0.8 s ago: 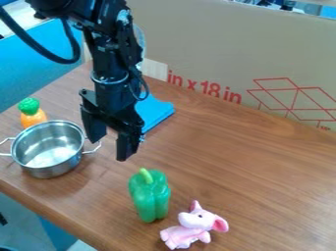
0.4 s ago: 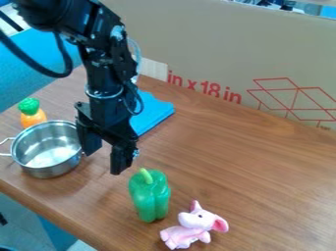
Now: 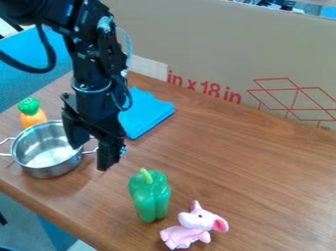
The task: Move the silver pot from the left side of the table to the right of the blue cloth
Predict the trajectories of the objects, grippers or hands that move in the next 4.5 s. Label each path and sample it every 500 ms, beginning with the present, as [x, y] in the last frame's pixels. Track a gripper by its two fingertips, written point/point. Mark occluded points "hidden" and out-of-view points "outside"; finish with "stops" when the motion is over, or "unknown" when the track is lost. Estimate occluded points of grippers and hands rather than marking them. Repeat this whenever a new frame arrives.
silver pot: [48, 149] [48, 149] [48, 150] [48, 151] [45, 157] [90, 125] [167, 112] [196, 133] [202, 139] [202, 139]
black robot gripper: [78, 146]/[103, 168] [71, 153]/[95, 174] [64, 160]/[86, 181] [59, 168]/[77, 183] [62, 172]/[69, 177] [101, 142]/[108, 146] [175, 133]/[180, 137] [202, 154]/[207, 158] [202, 148]/[213, 159] [170, 126]/[190, 146]

